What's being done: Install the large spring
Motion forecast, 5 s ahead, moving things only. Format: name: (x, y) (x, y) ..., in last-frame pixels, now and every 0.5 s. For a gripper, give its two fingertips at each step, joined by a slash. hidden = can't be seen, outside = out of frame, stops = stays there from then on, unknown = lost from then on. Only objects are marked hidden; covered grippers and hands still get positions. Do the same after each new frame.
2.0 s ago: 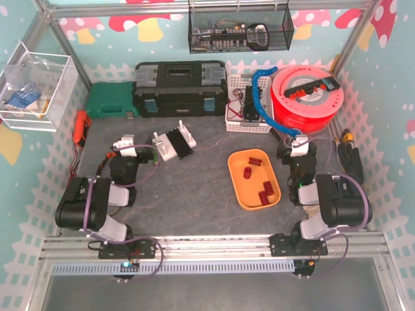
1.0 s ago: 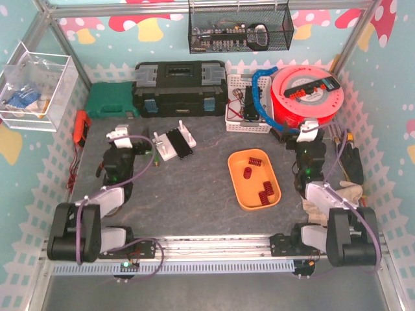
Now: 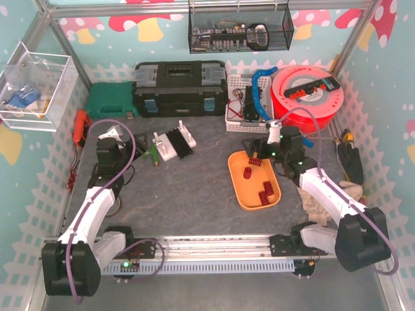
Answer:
robot's left gripper: (134, 143)/(145, 135) (148, 151)/(155, 147) (149, 156)/(157, 152) (152, 158)/(159, 155) (154, 158)/(159, 155) (155, 151)/(159, 149) (147, 136)/(151, 134) (139, 138)/(142, 136) (134, 138)/(141, 133) (135, 143)/(146, 135) (147, 141)/(166, 132)
robot's right gripper: (243, 141)/(262, 140) (233, 155)/(254, 148) (239, 152)/(261, 146) (241, 152)/(264, 147) (244, 151)/(267, 146) (246, 150)/(269, 146) (243, 151)/(266, 146) (229, 157)/(251, 148) (226, 159)/(248, 148) (230, 158)/(252, 148) (234, 154)/(258, 147)

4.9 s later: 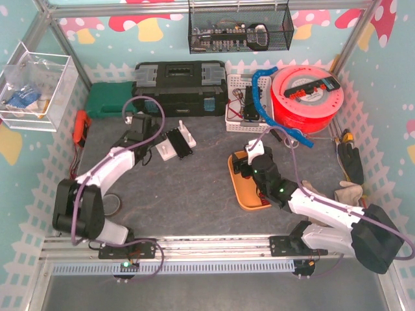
black rectangular plate: (180, 143) (180, 143) hidden hidden hidden hidden hidden (184, 133) (160, 128) (137, 150) (130, 158)
robot's left gripper: (145, 138)/(161, 130) (169, 152)/(189, 146) (174, 154)/(193, 149) (175, 156)/(194, 150) (178, 155)/(194, 150) (178, 155)/(192, 151) (176, 155)/(190, 152) (179, 149)/(193, 146) (159, 146)/(174, 141) (129, 165)/(141, 155) (132, 170)/(143, 161)

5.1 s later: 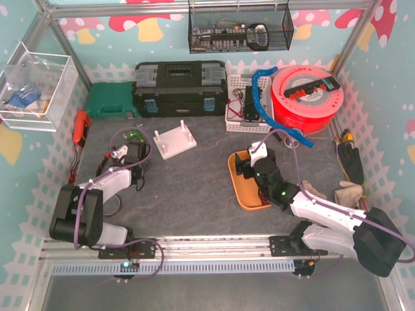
large red spring: hidden hidden hidden (268, 188) (268, 188) (268, 188) (264, 184) hidden hidden hidden (246, 154)
robot's left gripper: (132, 170)/(143, 161) (130, 171)/(144, 158) (145, 148)/(165, 139) (174, 154)/(194, 155) (172, 149)/(192, 151) (172, 149)/(192, 151) (171, 149)/(191, 150) (171, 149)/(191, 150) (170, 148)/(191, 150) (167, 148)/(187, 149) (180, 154)/(195, 155)
robot's right gripper: (236, 155)/(260, 148) (237, 154)/(261, 148) (236, 159)/(259, 155) (255, 178)/(266, 178) (260, 184)/(270, 184) (260, 183)/(267, 183) (256, 176)/(265, 176) (258, 182)/(268, 182) (259, 183)/(267, 183) (260, 171)/(267, 171) (238, 158)/(245, 154)

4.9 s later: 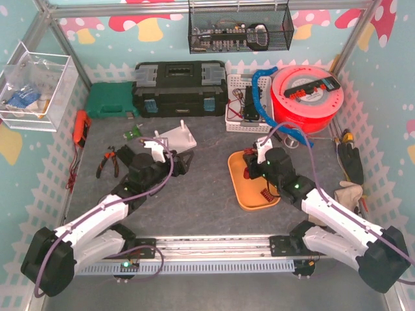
large red spring: (250, 154) (225, 159) (221, 163) (221, 165) (219, 169) (217, 169) hidden hidden hidden hidden hidden
robot's left gripper: (176, 152)/(193, 153) (195, 156)/(205, 158) (211, 159)/(220, 162) (216, 164)/(223, 167) (217, 165)/(222, 167) (213, 164)/(218, 165) (183, 144)/(189, 144) (150, 133)/(157, 131) (148, 127)/(154, 125) (149, 128)/(156, 126) (151, 128)/(158, 126)
robot's right gripper: (244, 156)/(251, 153) (221, 163)/(226, 158) (216, 167)/(221, 161) (216, 168)/(221, 162) (214, 171)/(219, 165) (211, 174)/(223, 159) (219, 157)/(241, 142) (228, 162)/(251, 151) (233, 160)/(256, 150) stops

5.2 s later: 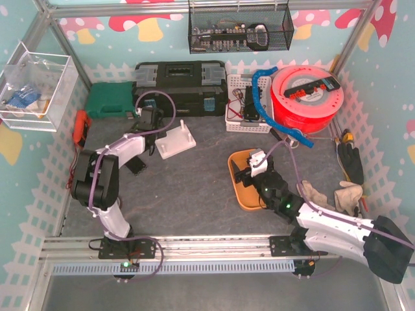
large red spring: hidden hidden hidden (268, 195) (268, 195) (268, 195) (268, 195) (267, 195) (264, 192) (260, 184) hidden
robot's left gripper: (151, 129)/(158, 127) (149, 131)/(162, 127) (150, 128)/(167, 122) (171, 142)/(192, 141) (166, 142)/(188, 142) stops
robot's right gripper: (232, 161)/(256, 151) (232, 161)/(256, 152) (236, 157)/(261, 152) (255, 178)/(273, 178) (263, 179)/(273, 179) (259, 179)/(270, 177) (259, 189)/(270, 186) (259, 193)/(271, 191) (260, 191)/(267, 189) (253, 181)/(261, 179) (254, 188)/(265, 186)

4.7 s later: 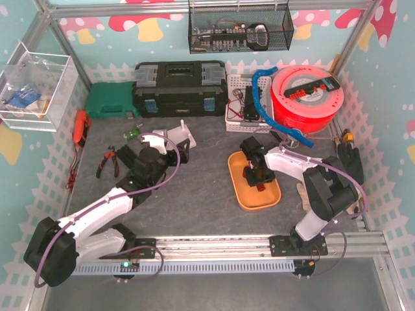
large red spring: (259, 185) hidden hidden (240, 149) (231, 155) (227, 161) (227, 161) (228, 160) (226, 160) (213, 148) hidden
robot's left gripper: (167, 141)/(189, 141) (167, 141)/(189, 141) (167, 141)/(189, 141) (177, 146)/(198, 148) (194, 149)/(208, 152) (216, 148)/(226, 153) (219, 152)/(229, 156) (223, 157)/(232, 161) (223, 157)/(228, 160) (214, 149)/(220, 151) (182, 129)/(188, 129)
robot's right gripper: (252, 183)/(262, 181) (255, 189)/(264, 186) (256, 185)/(263, 183) (243, 160)/(249, 157) (227, 158)/(232, 153) (220, 164)/(226, 158) (222, 162)/(227, 157) (222, 163)/(227, 157) (220, 163)/(226, 157) (217, 163)/(236, 148) (224, 157)/(246, 144)

